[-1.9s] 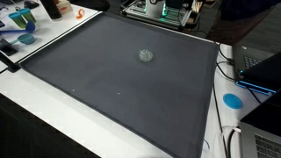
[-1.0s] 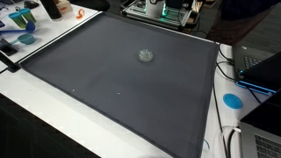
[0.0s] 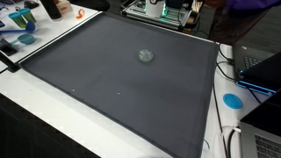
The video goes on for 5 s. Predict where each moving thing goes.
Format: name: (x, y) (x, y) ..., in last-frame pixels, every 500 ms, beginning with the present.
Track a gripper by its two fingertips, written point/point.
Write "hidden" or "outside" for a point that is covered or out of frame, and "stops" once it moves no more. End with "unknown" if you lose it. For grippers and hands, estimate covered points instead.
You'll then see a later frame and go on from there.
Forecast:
wooden stick: hidden hidden hidden hidden hidden (156, 5) (158, 21) (160, 30) (162, 38) (162, 42) (162, 47)
gripper: outside outside outside outside outside outside (157, 16)/(161, 17) (162, 30)/(165, 32) (162, 31)/(165, 33) (169, 35)/(172, 36) (166, 40)/(168, 42)

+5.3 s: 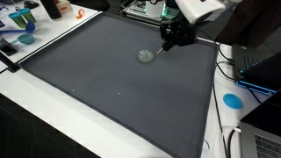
wooden stick: (162, 49) (153, 53) (150, 54) (148, 53) (142, 52) (137, 50) (132, 48) (137, 44) (140, 41) (139, 40) (140, 39)
gripper: (163, 46)/(165, 47) (154, 49)/(158, 50) (147, 50)/(151, 50) (146, 49)/(149, 50) (137, 48)/(141, 48) (126, 47)/(129, 47) (126, 45)/(128, 44) (131, 41)/(134, 40) (134, 38)/(137, 37) (134, 36)/(136, 35) (135, 34)/(137, 33)

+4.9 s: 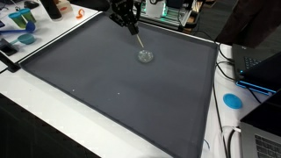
wooden stick: (139, 39) (144, 35) (144, 32) (144, 34) (144, 45) (144, 48) (144, 50) (144, 49) (144, 46) (146, 36) (146, 32)
gripper: (134, 35)/(137, 34) (139, 30)/(142, 30) (141, 26)/(144, 26) (140, 28)/(143, 27) (140, 41)/(142, 41) (141, 45)/(143, 45) (141, 46)/(143, 46) (141, 46)/(143, 46) (141, 43)/(143, 43) (142, 31)/(145, 30) (142, 27)/(145, 27)

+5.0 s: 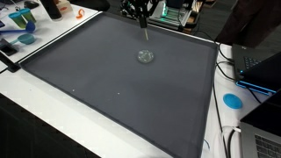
wooden stick: (146, 32) (148, 30) (156, 25) (157, 30) (156, 38) (154, 46) (154, 51) (152, 54) (150, 55) (148, 55) (145, 54)
gripper: (142, 27)/(145, 27) (145, 25)/(148, 24) (155, 20)/(158, 20) (159, 22)/(162, 23) (158, 35)/(161, 36) (157, 43)/(159, 44) (157, 48)/(160, 49) (154, 50)/(157, 51) (152, 52)/(154, 53) (150, 51)/(153, 52) (144, 49)/(147, 50)

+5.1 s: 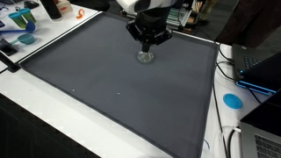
wooden stick: (144, 54) (142, 50) (139, 47) (137, 43) (135, 40) (135, 38) (134, 36) (135, 36) (136, 37) (138, 37) (139, 37)
gripper: (143, 48)/(146, 49) (137, 43)/(141, 43) (132, 40)/(135, 40) (131, 38)/(134, 37) (129, 35)/(132, 34) (130, 33)/(132, 32) (130, 32)/(132, 31) (131, 32)/(133, 31) (132, 33)/(134, 32) stops

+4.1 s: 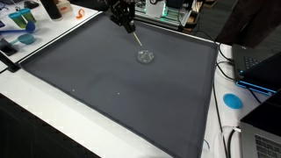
wooden stick: (137, 37) (138, 37) (139, 37) (141, 36) (143, 33) (146, 30) (151, 23) (155, 17) (157, 15) (152, 23) (148, 33)
gripper: (132, 33)/(134, 32) (133, 33)/(135, 32) (134, 32)/(137, 31) (137, 31)/(140, 31) (140, 30)/(143, 30) (144, 24)/(146, 24) (149, 15)/(152, 16) (154, 8)/(158, 8) (155, 7)/(158, 8) (152, 11)/(155, 11) (144, 32)/(147, 33)

